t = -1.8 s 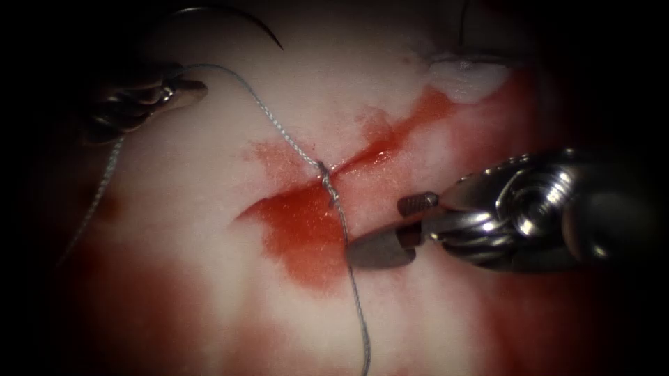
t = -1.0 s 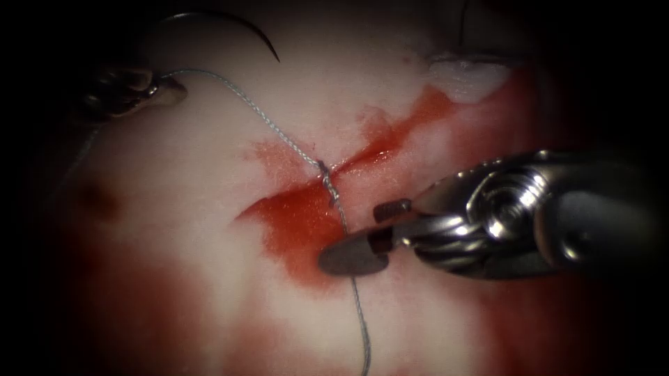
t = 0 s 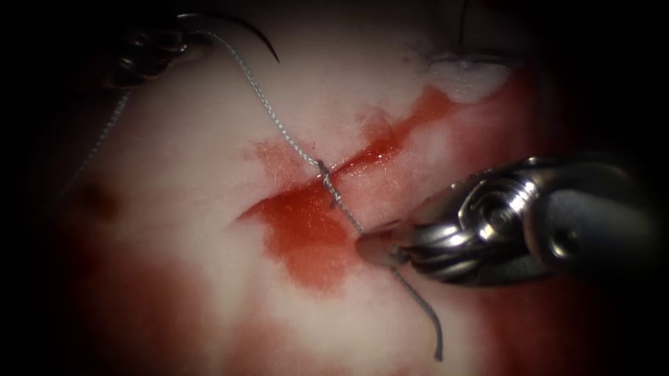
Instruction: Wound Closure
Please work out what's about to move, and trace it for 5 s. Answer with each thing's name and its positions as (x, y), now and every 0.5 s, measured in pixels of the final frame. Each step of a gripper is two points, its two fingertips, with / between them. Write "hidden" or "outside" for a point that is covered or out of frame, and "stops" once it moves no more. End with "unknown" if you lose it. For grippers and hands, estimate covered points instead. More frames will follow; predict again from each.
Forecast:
braided suture thread: (267, 104) (270, 97) (294, 102) (313, 115) (313, 113) (313, 113) (313, 113) (310, 110) (306, 110) (292, 112) (286, 112)
curved suture needle: (225, 21) (225, 20) (228, 14) (232, 12) (234, 12) (235, 12) (235, 12) (234, 13) (219, 14) stops
left gripper: (212, 37)/(211, 42) (219, 6)/(219, 12) (266, 23)/(263, 28) (298, 26)/(296, 30) (301, 29)/(299, 33) (302, 31)/(300, 35) (303, 32)/(301, 36) (292, 3)/(290, 8) (231, 70)/(228, 77) (221, 134)/(218, 140) (176, 159)/(173, 165)
right gripper: (356, 249)/(360, 241) (362, 265)/(364, 258) (353, 291)/(356, 284) (344, 313)/(346, 306) (342, 317)/(344, 310) (342, 322)/(344, 314) (342, 326)/(344, 318) (354, 375)/(353, 322) (363, 356)/(387, 270) (364, 330)/(393, 245) (363, 329)/(394, 243)

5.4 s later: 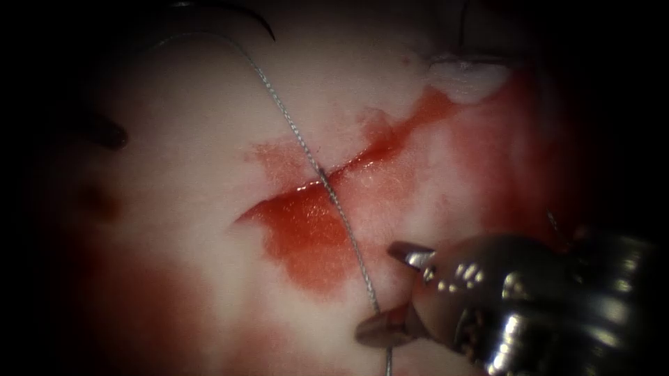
braided suture thread: (283, 109) (285, 107) (288, 105) (295, 111) (326, 171) (310, 158) (303, 168) (298, 158) (294, 139) (310, 163) (336, 203)
curved suture needle: (219, 7) (225, 5) (230, 2) hidden hidden (270, 0) (270, 0) hidden hidden hidden hidden
left gripper: (127, 137)/(123, 144) (140, 120)/(136, 128) (153, 104)/(150, 112) (227, 125)/(223, 133) (297, 226)/(292, 234) (283, 227)/(279, 234) (264, 143)/(261, 150) (270, 136)/(266, 144) (280, 152)/(276, 161) (280, 206)/(276, 213) (311, 245)/(307, 253)
right gripper: (356, 335)/(389, 249) (350, 302)/(371, 246) (343, 268)/(354, 243) (329, 183)/(333, 173) (276, 101)/(277, 94) (243, 73)/(244, 76) (219, 157)/(221, 163) (286, 215)/(285, 217) (375, 261)/(372, 257) (344, 159)/(342, 153) (331, 131)/(332, 124)

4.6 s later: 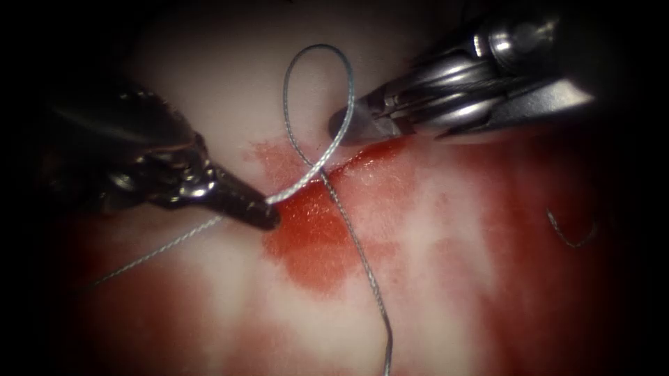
braided suture thread: (315, 169) (341, 211) (332, 189) (315, 186) (318, 191) (332, 189) (339, 195) (342, 199) (334, 198) (313, 193) (297, 190)
left gripper: (279, 218)/(275, 226) (319, 252)/(315, 260) (296, 244)/(292, 251) (294, 193)/(290, 200) (320, 155)/(315, 163) (348, 142)/(343, 152) (355, 153)/(350, 161) (354, 161)/(348, 170) (322, 187)/(317, 196) (247, 251)/(243, 259) (191, 313)/(187, 320)
right gripper: (331, 132)/(330, 124) (331, 131)/(332, 124) (263, 138)/(264, 139) (248, 218)/(251, 224) (287, 279)/(293, 283) (354, 288)/(362, 288) (364, 302)/(379, 296) (366, 312)/(384, 302) (376, 269)/(385, 264) (366, 148)/(369, 141) (351, 50)/(350, 43)

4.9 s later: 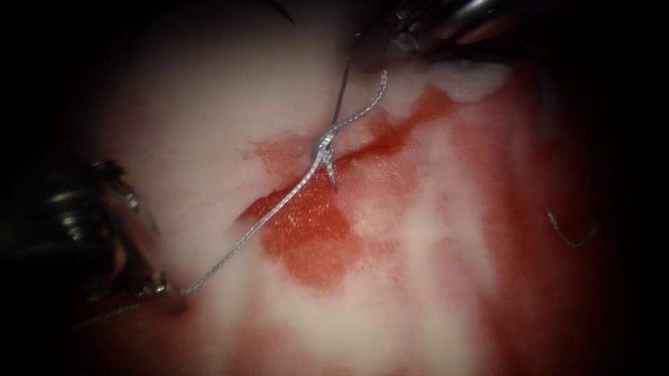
braided suture thread: (296, 189) (300, 193) (304, 207) (315, 214) (319, 214) (330, 213) (345, 210) (319, 196) (286, 165) (294, 153) (300, 165)
left gripper: (188, 303)/(184, 310) (204, 355)/(200, 357) (266, 375)/(261, 375) outside outside outside (279, 368)/(274, 374) (262, 273)/(257, 281) (255, 133)/(253, 141) (296, 154)/(293, 162) (321, 198)/(317, 205)
right gripper: (359, 51)/(356, 44) (323, 44)/(323, 37) (319, 48)/(320, 41) (324, 61)/(324, 54) (326, 56)/(326, 49) (347, 74)/(354, 37) (349, 107)/(359, 54) (288, 174)/(290, 165) (266, 263)/(265, 255) (285, 195)/(285, 193) (292, 127)/(294, 132)

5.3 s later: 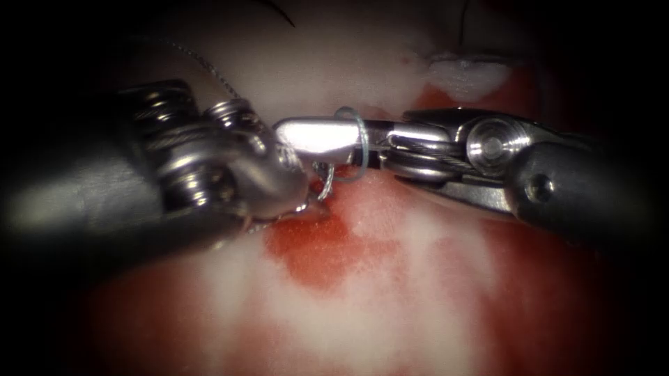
braided suture thread: (303, 167) (300, 172) (279, 172) (288, 178) (297, 183) (306, 189) (301, 193) (305, 200) (309, 209) (301, 205) (257, 202)
curved suture needle: (248, 1) (248, 1) (248, 1) hidden hidden hidden hidden hidden hidden hidden (272, 0)
left gripper: (328, 207)/(324, 214) (332, 223)/(329, 231) (315, 228)/(310, 235) (323, 237)/(318, 244) (331, 246)/(326, 254) (339, 255)/(334, 263) (335, 257)/(331, 264) (341, 265)/(337, 273) (347, 273)/(343, 281) (327, 277)/(323, 285) (292, 272)/(288, 279)
right gripper: (275, 132)/(276, 137) (262, 132)/(264, 125) (230, 127)/(233, 121) (236, 135)/(244, 121) (241, 142)/(254, 120) (247, 149)/(264, 120) (236, 157)/(251, 126) (237, 165)/(252, 137) (239, 176)/(251, 149) (249, 172)/(255, 156) (276, 164)/(280, 151)

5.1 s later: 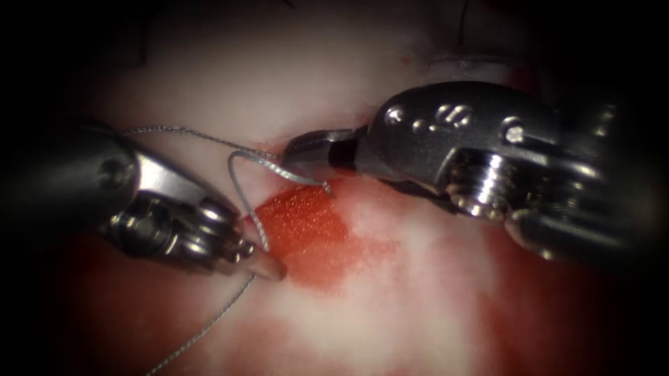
braided suture thread: (247, 202) (250, 164) (253, 156) (262, 169) (278, 177) (293, 187) (297, 182) (300, 182) (301, 188) (309, 192) (310, 196)
left gripper: (284, 270)/(280, 278) (256, 209)/(252, 217) (251, 169)/(247, 177) (266, 174)/(262, 182) (280, 194)/(276, 201) (300, 218)/(296, 225) (310, 221)/(306, 229) (320, 233)/(316, 242) (326, 253)/(322, 261) (343, 264)/(338, 272) (346, 267)/(342, 276)
right gripper: (282, 163)/(286, 149) (285, 168)/(288, 156) (272, 182)/(273, 170) (268, 197)/(268, 187) (273, 187)/(274, 180) (264, 160)/(266, 153) (244, 138)/(246, 130) (230, 128)/(233, 119) (234, 139)/(238, 127) (244, 151)/(249, 137) (247, 161)/(253, 141)

